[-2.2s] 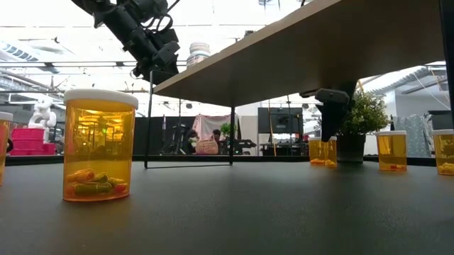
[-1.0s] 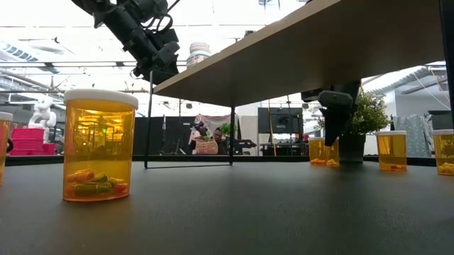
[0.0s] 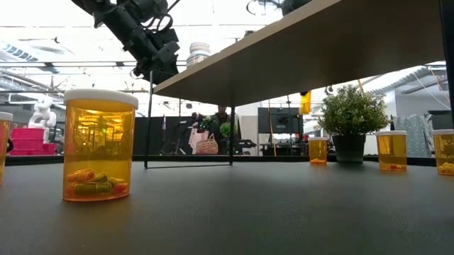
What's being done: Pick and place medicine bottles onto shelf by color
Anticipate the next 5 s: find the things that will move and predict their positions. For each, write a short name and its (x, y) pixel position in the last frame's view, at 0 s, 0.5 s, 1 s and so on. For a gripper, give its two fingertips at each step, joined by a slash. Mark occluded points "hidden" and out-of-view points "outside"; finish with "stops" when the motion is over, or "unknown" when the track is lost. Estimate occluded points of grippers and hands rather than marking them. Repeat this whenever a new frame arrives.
left gripper: (173, 91)/(184, 85) (173, 91)/(184, 85) (174, 91)/(185, 84) (175, 90)/(186, 84) (176, 89)/(187, 83) (176, 89)/(187, 83) (176, 89)/(187, 83) (177, 86)/(187, 79) (165, 65)/(171, 52) (138, 49)/(138, 25) (101, 67)/(103, 54)
right gripper: (302, 96)/(306, 94) outside (271, 48)/(275, 50) (274, 54)/(278, 56) (277, 60)/(281, 62) (276, 60)/(281, 62) (274, 58)/(281, 61) (261, 42)/(272, 50) (259, 24)/(271, 32) outside outside

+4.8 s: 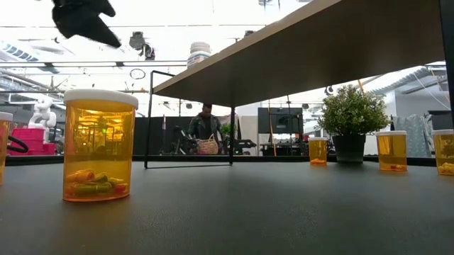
amber pill bottle: (2, 147) (2, 147) (2, 147) (2, 146) (3, 142) (3, 138) (83, 60) (176, 9) (212, 19) (221, 40) (222, 48)
left gripper: (120, 46)/(115, 14) (60, 89)/(66, 85) (16, 108)/(24, 105) (17, 114)/(28, 112) (9, 119)/(23, 117) (2, 124)/(18, 122) outside outside outside (216, 37)/(225, 31) (215, 48)/(225, 43)

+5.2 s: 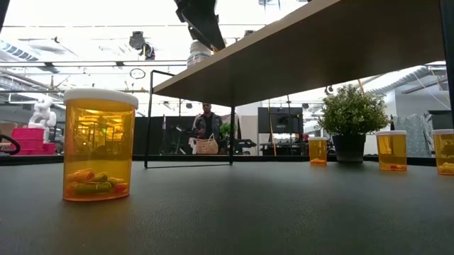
left gripper: (215, 52)/(226, 48) outside outside outside outside (164, 19)/(166, 14) (164, 19)/(166, 10) (165, 18)/(167, 7) stops
right gripper: outside outside outside outside outside outside outside (370, 86)/(367, 84) (392, 96)/(388, 93) (421, 107)/(415, 104) (420, 112)/(413, 106)

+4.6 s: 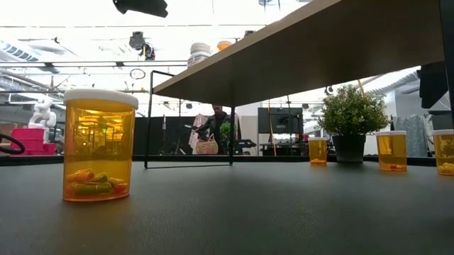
right gripper: (427, 109)/(421, 106) (419, 113)/(411, 106) (426, 119)/(419, 113) (433, 126)/(424, 119) (439, 132)/(430, 125) (446, 142)/(436, 134) (449, 147)/(439, 139) (447, 142)/(439, 137) stops

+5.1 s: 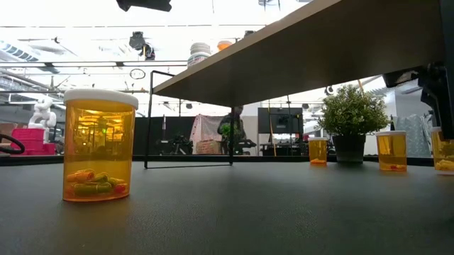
amber pill bottle: (444, 149) (415, 127) (377, 91) hidden hidden hidden hidden hidden hidden hidden hidden
right gripper: (447, 140)/(442, 137) (420, 119)/(415, 115) (385, 81)/(379, 77) outside outside outside outside outside (301, 42)/(306, 44) (301, 53)/(306, 56) (302, 55)/(307, 57)

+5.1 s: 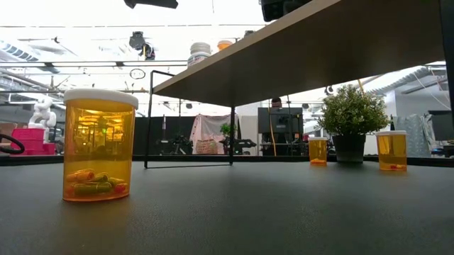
right gripper: (302, 55)/(307, 57) (302, 55)/(307, 57) (296, 48)/(303, 52) (290, 41)/(299, 47) (284, 34)/(294, 41) (286, 11)/(296, 19) outside outside outside outside outside

